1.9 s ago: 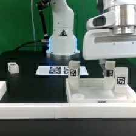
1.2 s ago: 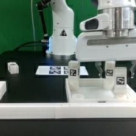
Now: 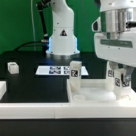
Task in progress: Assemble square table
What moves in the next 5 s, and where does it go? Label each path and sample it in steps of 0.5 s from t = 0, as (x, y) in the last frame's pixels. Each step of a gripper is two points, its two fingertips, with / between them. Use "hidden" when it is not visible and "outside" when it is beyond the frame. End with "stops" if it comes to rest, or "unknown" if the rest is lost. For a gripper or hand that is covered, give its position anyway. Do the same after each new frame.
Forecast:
white table leg: (122, 83) (125, 84) stops
gripper: (118, 78)/(125, 80) (123, 79)/(126, 82) (122, 76)/(132, 82) (114, 76)/outside (115, 76)/outside (122, 77)/(134, 78) (121, 78)/(133, 79) (123, 78)/(129, 80) (125, 78)/(129, 81) (114, 76)/outside (114, 77)/outside

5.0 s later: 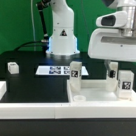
gripper: (114, 77)/outside (121, 78)/(133, 79) (122, 78)/(133, 80) (123, 78)/(129, 81) (129, 79)/(129, 81) (124, 78)/outside (116, 80)/outside (121, 80)/(134, 82) (120, 80)/(128, 83) (126, 80)/(127, 83) (121, 79)/(135, 85)

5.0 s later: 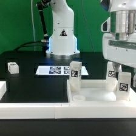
gripper: (121, 79)/(135, 85) (115, 80)/outside (114, 80)/outside (118, 81)/(129, 83) (120, 80)/(123, 83) (121, 79)/(121, 83) (122, 79)/(121, 83) (112, 73)/(116, 80) (115, 74)/(122, 81) (124, 72)/outside (116, 78)/outside

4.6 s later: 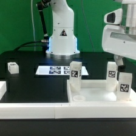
gripper: (123, 72)/outside (116, 79)/outside (117, 82)/outside (119, 82)/(130, 85) (118, 81)/(123, 85) (120, 81)/(119, 85) (120, 81)/(118, 85) (120, 80)/(118, 87) (107, 67)/(107, 71) (107, 67)/(107, 72) (78, 51)/(80, 52)

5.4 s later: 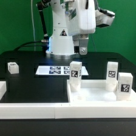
gripper: (77, 53)/(83, 54) (53, 53)/(68, 53) (34, 54)/(54, 55) (31, 55)/(53, 55) (16, 58)/(35, 58) (16, 59)/(34, 59) (9, 69)/(26, 66) (9, 72)/(26, 69) (7, 65)/(24, 61) (4, 66)/(21, 62) (3, 67)/(20, 66)

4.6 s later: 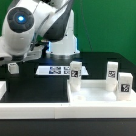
white table leg: (13, 68) (13, 68) (12, 68) (12, 68) (12, 60) (20, 52) (37, 43) (42, 44) (62, 35) (83, 34) (103, 34)
gripper: (2, 66)/(18, 63) (3, 67)/(19, 66) (7, 67)/(15, 66) (7, 67)/(15, 66) (9, 52)/(17, 51) (14, 51)/(22, 50) (31, 41)/(40, 40) (38, 39)/(48, 40) (50, 28)/(61, 29) (52, 26)/(63, 27) (97, 25)/(109, 25)

